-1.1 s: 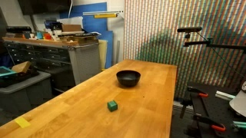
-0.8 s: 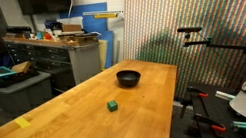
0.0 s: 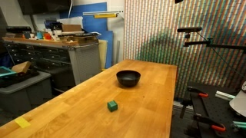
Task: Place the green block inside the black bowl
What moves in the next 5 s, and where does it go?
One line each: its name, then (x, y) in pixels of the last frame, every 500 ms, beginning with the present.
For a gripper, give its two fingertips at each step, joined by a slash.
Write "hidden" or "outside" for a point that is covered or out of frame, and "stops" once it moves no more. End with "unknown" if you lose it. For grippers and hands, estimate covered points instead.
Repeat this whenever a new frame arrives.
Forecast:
green block: (112, 106) (112, 106) (112, 106) (112, 106) (112, 106) (112, 106) (112, 106) (112, 106) (112, 106) (112, 106) (112, 97)
gripper: (177, 3)/outside (156, 20)/(139, 17) (138, 39)/(116, 40) (130, 57)/(109, 62) (124, 70)/(104, 77) (121, 80)/(102, 87) (118, 87)/(101, 94) (119, 95)/(102, 102) (121, 99)/(104, 106) (118, 105)/(108, 109) (114, 102)/(106, 104)

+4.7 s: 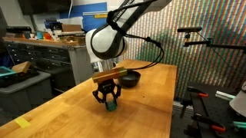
green block: (111, 106) (112, 92) (113, 79) (119, 73) (123, 72) (128, 75) (127, 80) stops
gripper: (116, 105)/(108, 108) (113, 97)/(105, 99) (117, 80)/(110, 80) (123, 74)/(116, 74) (127, 73)/(121, 72) (131, 77)/(125, 76) (133, 77)/(124, 76) (137, 67)/(124, 66) (148, 47)/(133, 49) (156, 26)/(142, 31) (155, 10)/(144, 16)

